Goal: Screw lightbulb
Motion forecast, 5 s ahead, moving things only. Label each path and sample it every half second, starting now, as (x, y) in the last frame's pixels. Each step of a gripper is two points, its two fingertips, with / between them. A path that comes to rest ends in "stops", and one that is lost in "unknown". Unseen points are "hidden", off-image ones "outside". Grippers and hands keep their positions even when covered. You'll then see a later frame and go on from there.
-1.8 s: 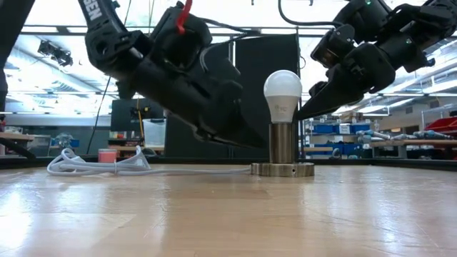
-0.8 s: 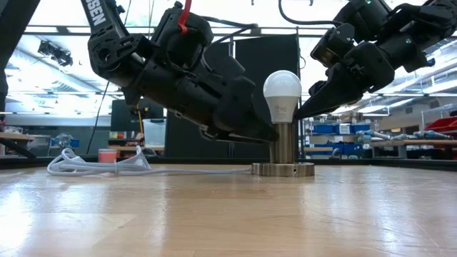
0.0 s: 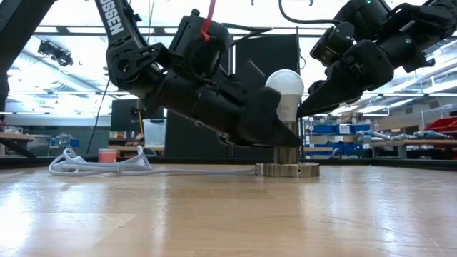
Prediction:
white lightbulb: (285, 96) (284, 96) (285, 96) (283, 96) (283, 96) (283, 96) (283, 96) (281, 97) (278, 99) stops
robot's left gripper: (282, 141)/(301, 139) (282, 149)/(295, 150) (282, 150)/(294, 151) (280, 152)/(292, 153) (280, 152)/(292, 153) (279, 153)/(292, 154) (279, 153)/(292, 154) (280, 153)/(292, 154) (280, 153)/(292, 153) (278, 151)/(291, 151) (275, 150)/(288, 148)
robot's right gripper: (303, 108)/(294, 115) (304, 108)/(295, 115) (311, 93)/(305, 101) (299, 108)/(293, 115) (278, 106)/(274, 111) (268, 105)/(265, 108) (268, 108)/(266, 110) (269, 114)/(268, 119) (271, 115)/(268, 121) (273, 115)/(277, 121) (274, 114)/(280, 119)

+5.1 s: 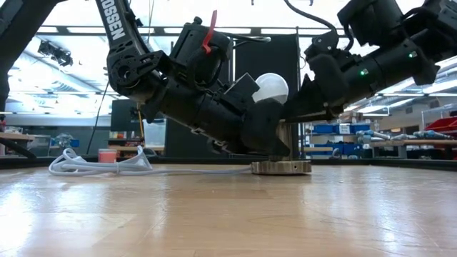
white lightbulb: (275, 99) (285, 95) (284, 95) (284, 95) (283, 95) (283, 95) (283, 95) (283, 96) (282, 96) stops
robot's right gripper: (275, 116)/(280, 120) (278, 121)/(271, 124) (280, 126)/(276, 129) (287, 115)/(285, 119) (292, 117)/(290, 121) (298, 117)/(296, 123) (297, 112)/(296, 115) (289, 103)/(287, 99) (279, 106)/(277, 100) (270, 108)/(269, 104) (269, 108)/(269, 105)

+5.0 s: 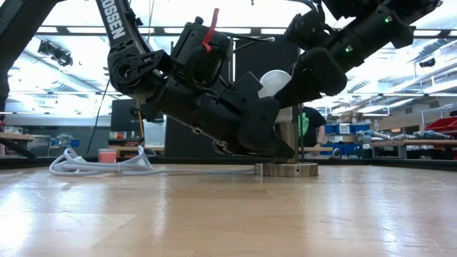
robot's right gripper: (269, 108)/(269, 105) (278, 112)/(277, 112) (277, 112)/(278, 116) (273, 120)/(279, 125) (278, 118)/(283, 123) (278, 114)/(282, 120) (272, 111)/(280, 120) (279, 115)/(287, 127) (294, 77)/(296, 91) (315, 87)/(313, 94) (316, 100)/(314, 103)

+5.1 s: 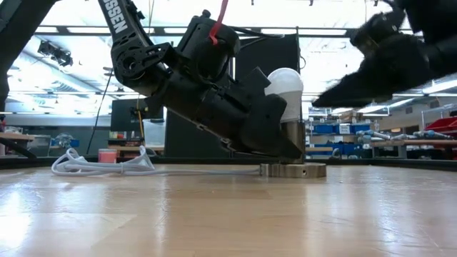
white lightbulb: (287, 94) (292, 91) stops
metal lamp base with socket: (293, 153) (299, 154) (303, 154) stops
robot's left gripper: (287, 154)/(300, 154) (297, 152)/(307, 152) stops
robot's right gripper: (319, 98)/(312, 104) (324, 92)/(306, 101) (316, 109)/(297, 117) (319, 114)/(296, 125) (314, 107)/(291, 118) (312, 116)/(290, 125) (312, 116)/(290, 126) (312, 118)/(291, 128) (311, 117)/(291, 129) (312, 117)/(291, 129) (318, 117)/(302, 127)

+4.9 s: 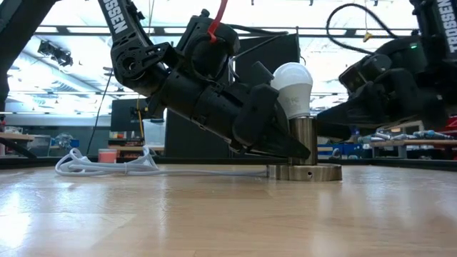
robot's right gripper: (318, 119)/(302, 129) (317, 116)/(304, 124) (316, 115)/(304, 123) (316, 115)/(304, 123) (320, 119)/(310, 128) (320, 117)/(309, 127) (320, 116)/(309, 127) (320, 116)/(309, 127) (320, 116)/(309, 127) (320, 116)/(309, 127) (319, 104)/(308, 116)

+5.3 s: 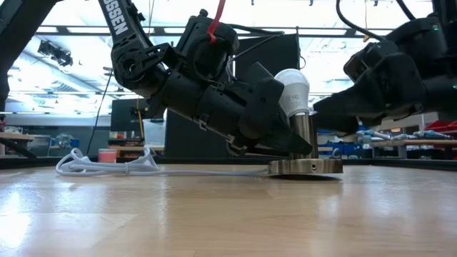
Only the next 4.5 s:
white lightbulb: (293, 93) (293, 93) (291, 90) (294, 89) (289, 93) (284, 93) (283, 95) (285, 92) (286, 93) (288, 95)
metal lamp base with socket: (304, 149) (304, 149) (302, 149) (301, 149) (295, 150) (291, 149) stops
robot's left gripper: (299, 149)/(311, 145) (299, 150)/(311, 146) (297, 150)/(309, 146) (296, 150)/(308, 146) (290, 149)/(304, 144) (282, 149)/(297, 144) stops
robot's right gripper: (314, 109)/(302, 122) (290, 95)/(278, 112) (284, 99)/(278, 108) (288, 108)/(284, 114) (283, 114)/(281, 118) (274, 119)/(278, 123) (274, 121)/(279, 124) (284, 111)/(286, 119) (284, 105)/(285, 111) (280, 103)/(279, 109)

